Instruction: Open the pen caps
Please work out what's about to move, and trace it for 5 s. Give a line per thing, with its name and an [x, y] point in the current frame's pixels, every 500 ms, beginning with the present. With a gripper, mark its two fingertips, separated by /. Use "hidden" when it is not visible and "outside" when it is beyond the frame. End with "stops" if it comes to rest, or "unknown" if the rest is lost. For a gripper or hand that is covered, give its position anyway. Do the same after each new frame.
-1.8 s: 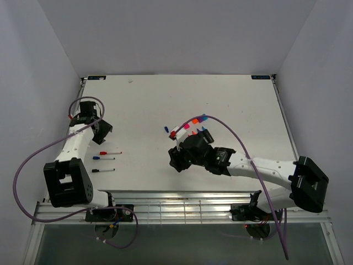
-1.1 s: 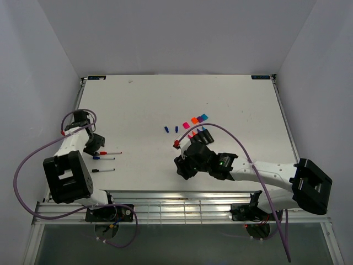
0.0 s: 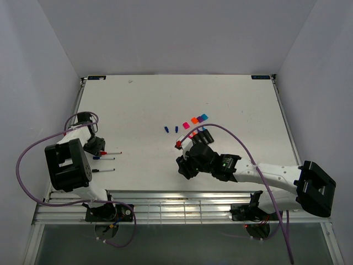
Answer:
white pen body with red tip: [113, 153] [113, 152] [121, 141] [151, 136] [160, 139] [163, 139] hidden [169, 136] [168, 132] hidden hidden
red pen cap: [103, 153] [104, 149] [113, 137] [148, 127] [157, 128] [160, 128] [159, 123] [164, 127] [163, 122] hidden hidden
robot's left gripper: [99, 155]/[102, 150] [101, 151]/[102, 149] [108, 135]/[108, 133] [148, 122]/[149, 121] [158, 125]/[159, 124] [160, 125]/[161, 124] [158, 123]/[159, 122] [162, 124]/[163, 124] [165, 127]/[166, 126] [159, 125]/[160, 124] [145, 120]/[145, 120]
robot's right gripper: [179, 171]/[183, 165] [180, 169]/[185, 163] [176, 160]/[189, 149] [166, 145]/[177, 139] [160, 140]/[165, 138] [161, 140]/[161, 140] [166, 133]/[166, 133] [169, 137]/[170, 136] [172, 141]/[172, 141] [170, 136]/[171, 135] [181, 147]/[181, 146]

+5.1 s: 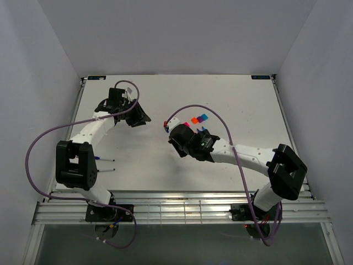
robot's left gripper: [147, 123]/[151, 120] [156, 135]/[163, 126] [162, 133]/[168, 124] [166, 136]/[172, 128] [168, 133]/[171, 128] [171, 129]/[171, 128] [172, 123]/[172, 123] [173, 123]/[174, 123] [175, 122]/[175, 122] [166, 123]/[167, 122] [156, 127]/[158, 126]
robot's right gripper: [179, 147]/[179, 147] [178, 143]/[178, 142] [175, 142]/[176, 142] [173, 137]/[173, 137] [172, 137]/[172, 136] [171, 138]/[172, 137] [169, 136]/[169, 136] [168, 136]/[169, 135] [166, 138]/[166, 138] [177, 134]/[178, 134] [174, 145]/[174, 144]

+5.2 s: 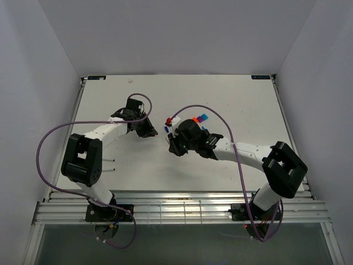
white pen body with red tip: [171, 145] [174, 150] [177, 152] stops
white and blue pen: [104, 159] [104, 159] [104, 159] [104, 159] [104, 159] [104, 159] [104, 159] [104, 159] [103, 158] [119, 153] [138, 148]
robot's left gripper: [156, 134]/[157, 133] [158, 137]/[160, 136] [159, 133]/[166, 129] [150, 133]/[158, 127] [105, 147]/[111, 137] [93, 158]/[98, 149] [93, 162]/[98, 154] [92, 161]/[95, 156] [94, 156]/[94, 155] [104, 144]/[104, 142] [141, 122]/[142, 122]
robot's right gripper: [170, 150]/[170, 149] [172, 154]/[173, 153] [177, 153]/[180, 151] [176, 151]/[182, 147] [164, 167]/[169, 160] [167, 177]/[171, 170] [168, 176]/[172, 169] [168, 175]/[172, 168] [171, 173]/[176, 166] [172, 170]/[178, 164] [161, 157]/[170, 148]

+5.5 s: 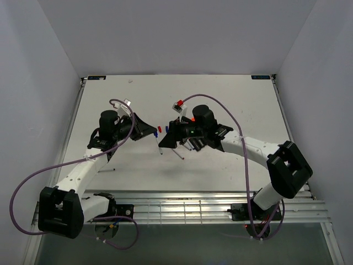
white and blue pen: [158, 143] [163, 141] [167, 140] [168, 147] [166, 154] [167, 150] [162, 146] [159, 148] [158, 148] [159, 146] [159, 145]
small clear pen cap: hidden hidden [159, 131] [152, 132] [146, 135] [147, 142] stops
robot's left gripper: [156, 130]/[157, 129] [161, 128]/[162, 127] [163, 129]/[164, 128] [143, 125]/[144, 124] [146, 138]/[147, 137] [147, 139]/[147, 139] stops
robot's right gripper: [159, 144]/[165, 140] [160, 146]/[160, 146] [172, 141]/[173, 141] [166, 159]/[167, 158] [166, 154]/[166, 153] [166, 154]/[166, 153] [161, 151]/[161, 150] [158, 153]/[159, 152] [157, 153]/[157, 152] [155, 152]/[156, 151] [158, 149]/[158, 148]

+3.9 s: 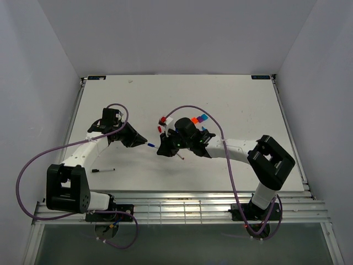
white and blue pen: [158, 148] [158, 146] [159, 145] [158, 142] [169, 142] [180, 143] [183, 145] [185, 146] stops
robot's left gripper: [146, 141]/[147, 141] [145, 141]/[146, 140] [146, 140]/[147, 139] [151, 144]/[152, 144] [146, 144]/[146, 143] [143, 137]/[149, 133] [146, 140]/[151, 135] [145, 142]/[149, 138] [147, 141]/[151, 138] [139, 144]/[143, 141] [142, 147]/[146, 143]
robot's right gripper: [157, 153]/[158, 152] [155, 153]/[156, 152] [157, 150]/[158, 149] [154, 146]/[154, 145] [167, 143]/[168, 142] [179, 147]/[180, 147] [182, 148]/[183, 147] [183, 148]/[184, 148] stops

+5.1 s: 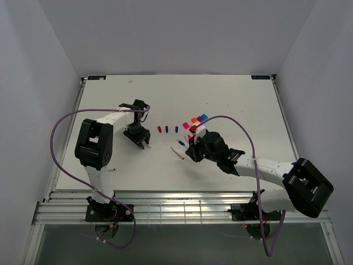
white and blue pen: [187, 148] [187, 148] [187, 148] [187, 148] [187, 148] [186, 150] [179, 152] [170, 151] [173, 145] stops
small clear pen cap: [149, 146] [149, 146] [149, 146] [149, 146] [149, 145] [149, 145] [153, 143] [159, 135] [161, 138] stops
robot's left gripper: [143, 148]/[147, 144] [144, 148]/[148, 144] [143, 144]/[148, 140] [146, 145]/[150, 142] [148, 147]/[151, 144] [148, 147]/[151, 145] [154, 142]/[155, 141] [158, 133]/[158, 132] [161, 137]/[161, 137] stops
robot's right gripper: [186, 152]/[187, 151] [186, 152]/[187, 151] [186, 152]/[187, 151] [186, 152]/[187, 151] [186, 151]/[187, 151] [185, 153]/[186, 152] [176, 154]/[177, 154] [169, 155]/[170, 154] [171, 148]/[172, 148] stops

